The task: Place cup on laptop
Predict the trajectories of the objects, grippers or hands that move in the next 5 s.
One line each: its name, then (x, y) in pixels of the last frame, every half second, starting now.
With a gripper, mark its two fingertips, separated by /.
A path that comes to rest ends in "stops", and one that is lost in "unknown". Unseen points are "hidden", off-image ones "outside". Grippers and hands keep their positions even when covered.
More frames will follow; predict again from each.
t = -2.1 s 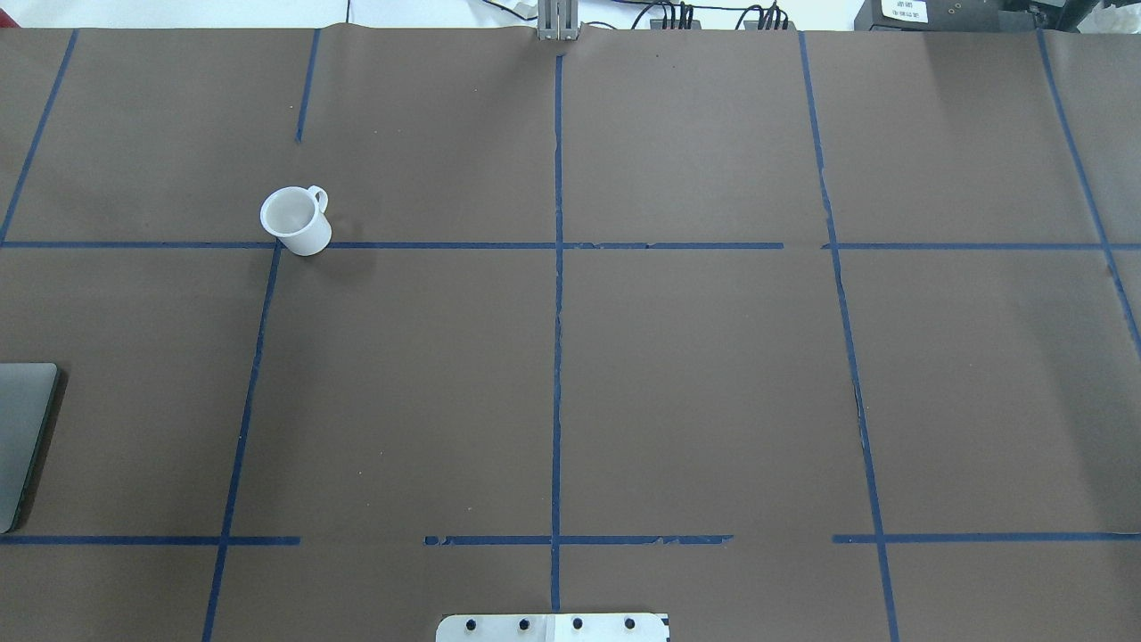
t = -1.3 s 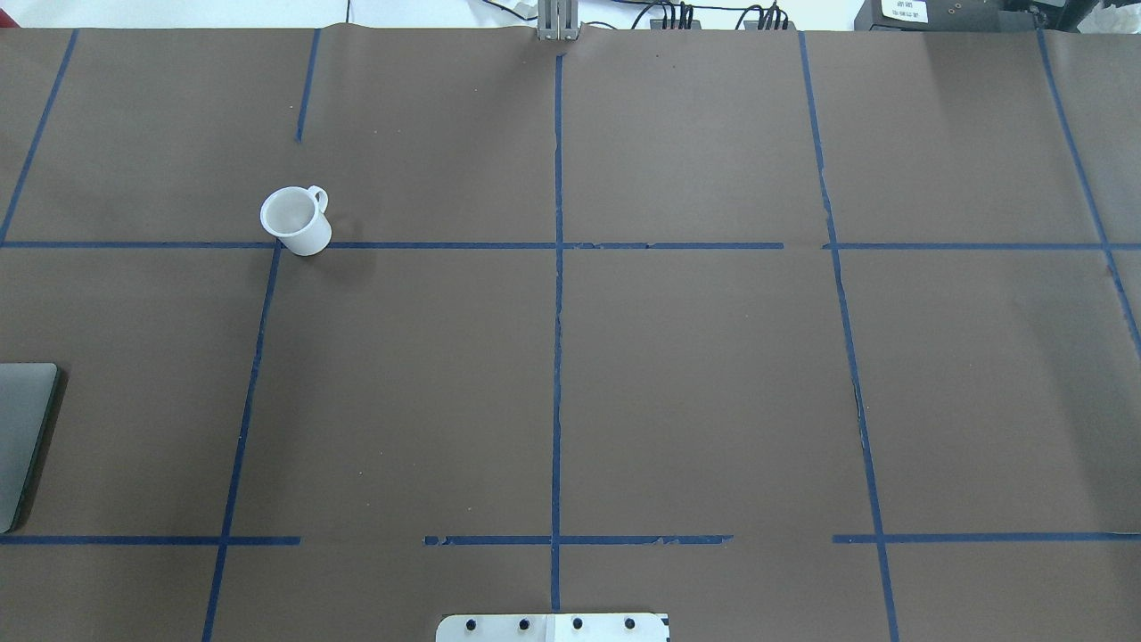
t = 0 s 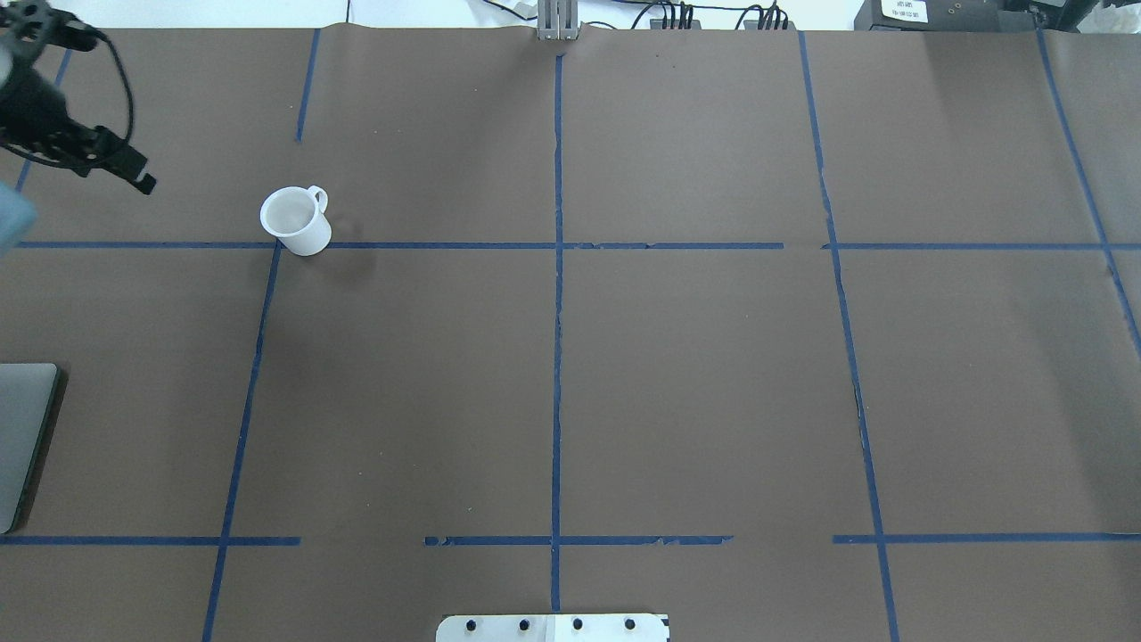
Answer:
white cup: (296, 219) (296, 219) (296, 219) (296, 219) (296, 220) (289, 217) (254, 205) (182, 223) hidden hidden hidden
robot's left gripper: (93, 170)/(148, 188) (230, 160)/(285, 183) (279, 158)/(331, 177) (297, 184)/(344, 202) (305, 195)/(344, 210) (322, 204)/(330, 207) (268, 182)/(278, 185) (110, 237)/(121, 240) outside outside outside

